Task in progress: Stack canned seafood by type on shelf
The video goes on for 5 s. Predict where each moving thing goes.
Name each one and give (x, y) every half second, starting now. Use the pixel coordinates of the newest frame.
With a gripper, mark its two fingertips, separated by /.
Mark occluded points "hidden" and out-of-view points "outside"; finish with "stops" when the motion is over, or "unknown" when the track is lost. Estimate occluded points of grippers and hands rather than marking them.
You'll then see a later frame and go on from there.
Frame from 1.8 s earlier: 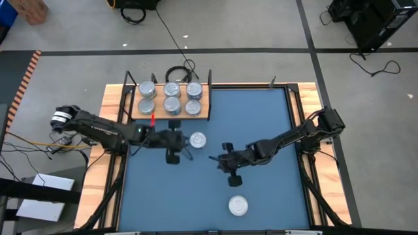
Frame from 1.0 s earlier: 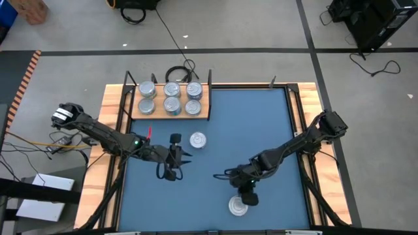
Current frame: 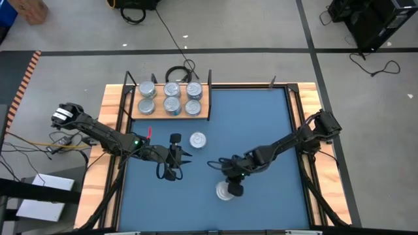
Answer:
green-labeled seafood can: (225, 191) (216, 167) (214, 162) (214, 161) (214, 161) (211, 154) (212, 156) (213, 155) (213, 153) stops
robot's left gripper: (192, 156)/(191, 161) (195, 161)/(194, 166) (203, 164)/(201, 168) (210, 163)/(208, 167) (209, 160)/(208, 163) (209, 160)/(208, 160) (211, 161)/(211, 161) (213, 158)/(213, 158) (211, 159)/(211, 159) (209, 157)/(207, 162) (209, 156)/(208, 157)
robot's right gripper: (227, 182)/(227, 182) (218, 157)/(219, 156) (215, 153)/(217, 151) (218, 158)/(219, 153) (218, 160)/(220, 154) (218, 163)/(220, 157) (221, 165)/(221, 156) (218, 165)/(218, 154) stops

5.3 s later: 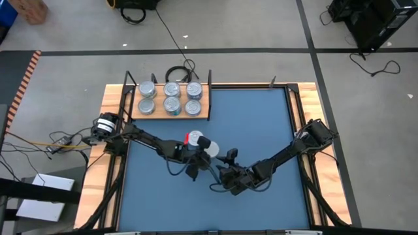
green-labeled seafood can: (211, 149) (214, 153) (215, 152) (215, 151) (213, 151) (211, 153) (207, 151) (202, 145) (186, 132) (165, 117) (147, 106)
robot's left gripper: (209, 157)/(209, 157) (214, 157)/(214, 158) (217, 156)/(217, 156) (215, 155)/(215, 156) (210, 150)/(207, 158) (210, 150)/(206, 159) (207, 149)/(204, 157) (204, 148)/(202, 153) (188, 134)/(188, 139) (155, 116)/(157, 121) (139, 107)/(142, 112)
robot's right gripper: (217, 166)/(217, 158) (219, 163)/(220, 151) (218, 160)/(218, 152) (217, 156)/(218, 152) (216, 159)/(216, 153) (213, 160)/(214, 154) (212, 161)/(213, 156) (212, 161)/(213, 154) (212, 162)/(214, 153) (212, 159)/(212, 159) (211, 158)/(211, 158)

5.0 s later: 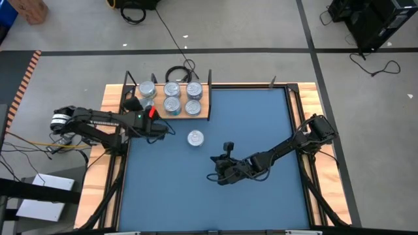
blue-labeled seafood can: (195, 138) (195, 138) (195, 138) (195, 138) (195, 138) (195, 138) (196, 138) (197, 137) (198, 140) (199, 143) (202, 144)
robot's left gripper: (139, 107)/(142, 112) (141, 100)/(144, 106) (141, 103)/(144, 108) (141, 103)/(146, 113) (150, 107)/(153, 114) (183, 146)/(183, 146) (191, 147)/(191, 150) (193, 141)/(192, 146) (195, 145)/(195, 145) (201, 151)/(201, 151) (204, 153)/(204, 153)
robot's right gripper: (211, 158)/(211, 158) (211, 158)/(211, 158) (211, 158)/(211, 158) (211, 158)/(211, 158) (210, 162)/(210, 162) (211, 162)/(211, 162) (212, 162)/(212, 161) (213, 162)/(213, 161) (213, 161)/(213, 159) (213, 157)/(212, 148) (209, 156)/(208, 148)

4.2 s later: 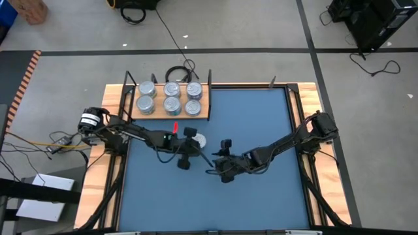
blue-labeled seafood can: (198, 142) (200, 143) (203, 145) (205, 147) (199, 136) (196, 123) (195, 113) (190, 108) (184, 104) (188, 106) (191, 104)
robot's left gripper: (198, 149)/(198, 149) (202, 152)/(202, 152) (204, 154)/(204, 154) (206, 154)/(205, 155) (198, 152)/(197, 158) (180, 147)/(180, 154) (177, 147)/(176, 152) (175, 146)/(175, 151) (175, 146)/(175, 151) (175, 146)/(174, 151) (175, 141)/(175, 146)
robot's right gripper: (213, 161)/(213, 155) (210, 156)/(210, 148) (208, 154)/(207, 147) (207, 152)/(206, 148) (200, 147)/(200, 142) (196, 130)/(197, 125) (196, 119)/(196, 114) (191, 114)/(191, 109) (184, 111)/(183, 105) (188, 111)/(188, 106) (191, 108)/(190, 103)

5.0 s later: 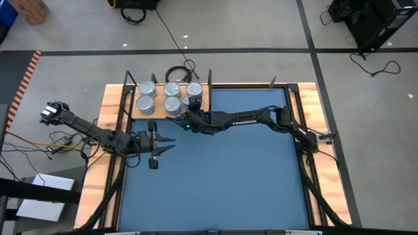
robot's left gripper: (175, 141)/(175, 146) (172, 131)/(173, 132) (171, 130)/(171, 130) (173, 135)/(173, 135) (177, 140)/(177, 140) (179, 131)/(179, 131) (176, 129)/(176, 129) (167, 129)/(167, 129) (166, 125)/(166, 125) (158, 122)/(158, 122) (159, 120)/(159, 120)
robot's right gripper: (191, 108)/(190, 103) (191, 111)/(190, 102) (189, 114)/(189, 104) (187, 119)/(186, 113) (186, 126)/(186, 126) (209, 129)/(209, 129) (231, 129)/(231, 129) (245, 129)/(245, 129) (252, 134)/(252, 134) (256, 130)/(256, 130) (260, 125)/(260, 125)

